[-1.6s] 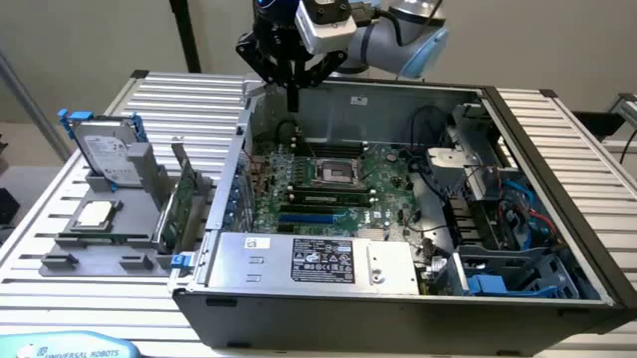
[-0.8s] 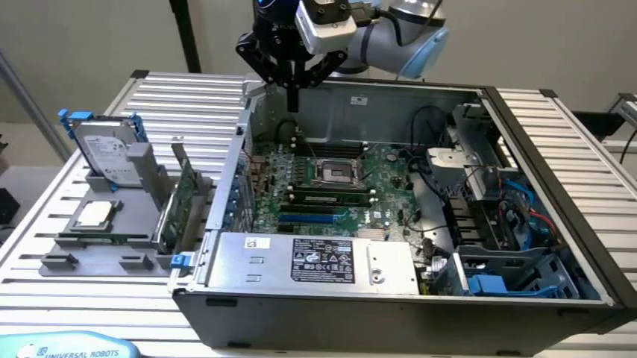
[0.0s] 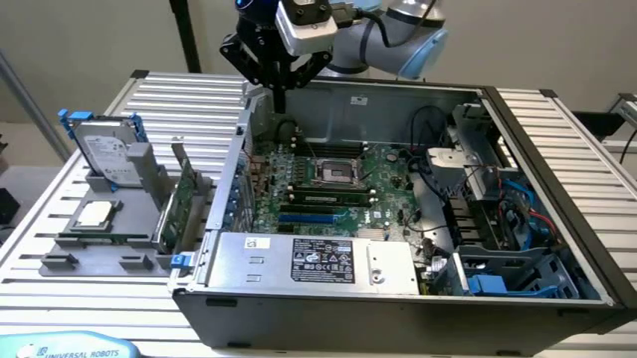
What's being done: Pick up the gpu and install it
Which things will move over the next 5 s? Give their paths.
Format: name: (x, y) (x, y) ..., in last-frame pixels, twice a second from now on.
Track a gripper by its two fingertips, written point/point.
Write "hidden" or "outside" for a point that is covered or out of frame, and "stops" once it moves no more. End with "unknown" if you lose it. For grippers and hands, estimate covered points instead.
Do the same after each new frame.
gripper: (282, 111)/(281, 111) (264, 114)/(264, 114) (246, 117)/(246, 117) (228, 120)/(227, 120) (208, 124)/(208, 124) (189, 127)/(189, 127) (171, 131)/(170, 131) (153, 134)/(153, 134) (146, 135)/(146, 135) stops

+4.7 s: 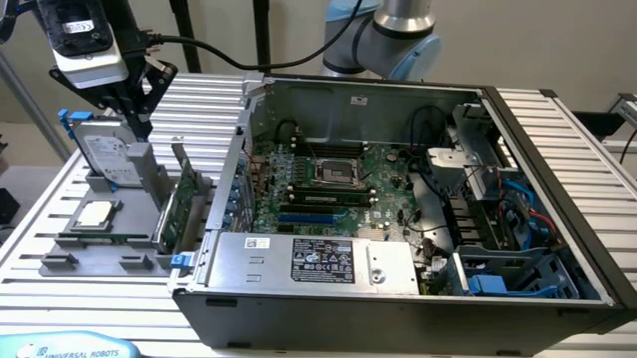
gripper: (146, 135)/(146, 135) (146, 135)/(145, 135) (153, 135)/(138, 135) (160, 135)/(130, 133) (163, 135)/(128, 133) (163, 140)/(128, 137) (164, 145)/(130, 143) (165, 150)/(132, 148) (166, 155)/(133, 153) (168, 160)/(136, 158) (170, 165)/(138, 163)

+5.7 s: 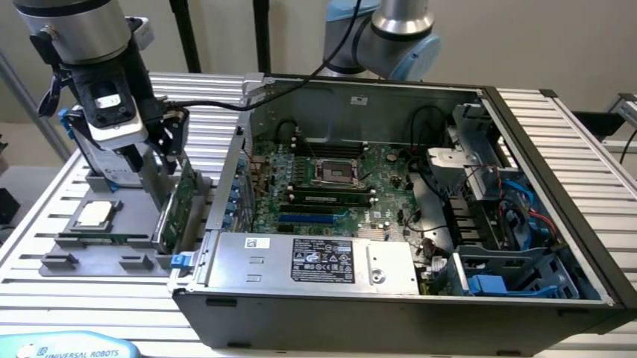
gripper: (172, 171)/(141, 170) (174, 176)/(143, 174) (176, 180)/(145, 178) (178, 184)/(148, 183) (180, 188)/(150, 187) (182, 192)/(153, 191) (184, 196)/(155, 195) (185, 200)/(157, 200) (184, 204)/(156, 203) stops

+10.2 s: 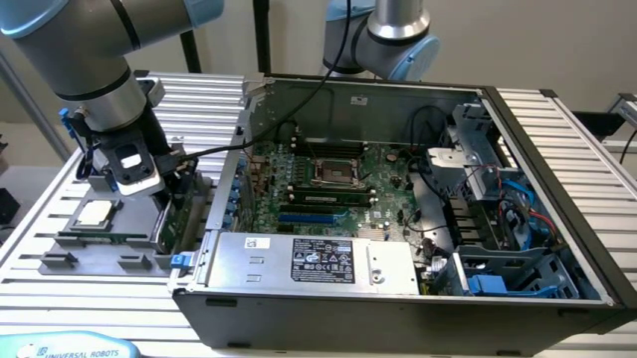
green graphics card: (176, 207) (176, 207) (176, 205) (174, 201) (171, 195) (167, 186) (164, 178) (163, 169) (163, 160) (170, 148) (180, 138)
gripper: (180, 206)/(170, 206) (180, 206)/(170, 206) (180, 204)/(169, 204) (178, 201)/(168, 201) (176, 195)/(165, 195) (172, 187)/(161, 187) (167, 176)/(156, 176) (166, 165)/(154, 165) (169, 153)/(157, 153) (177, 140)/(164, 140) (186, 126)/(172, 126)

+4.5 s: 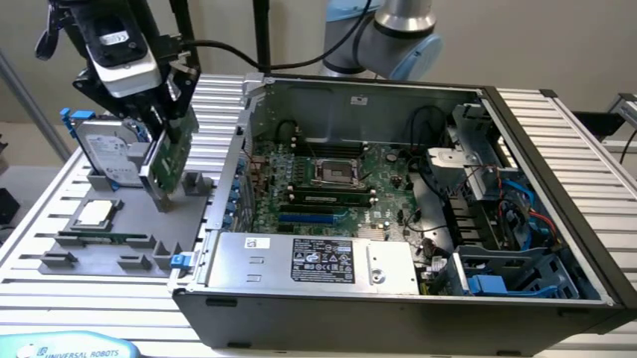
green graphics card: (170, 148) (180, 138) (191, 128) (203, 119) (217, 117) (233, 117) (251, 118) (270, 119) (290, 120) (311, 127) (329, 133)
gripper: (177, 140)/(164, 140) (186, 126)/(172, 126) (199, 112)/(184, 112) (213, 105)/(198, 105) (228, 104)/(213, 104) (245, 105)/(231, 104) (263, 105)/(249, 105) (281, 107)/(267, 106) (300, 112)/(286, 111) (318, 118)/(304, 117) (335, 123)/(322, 122)

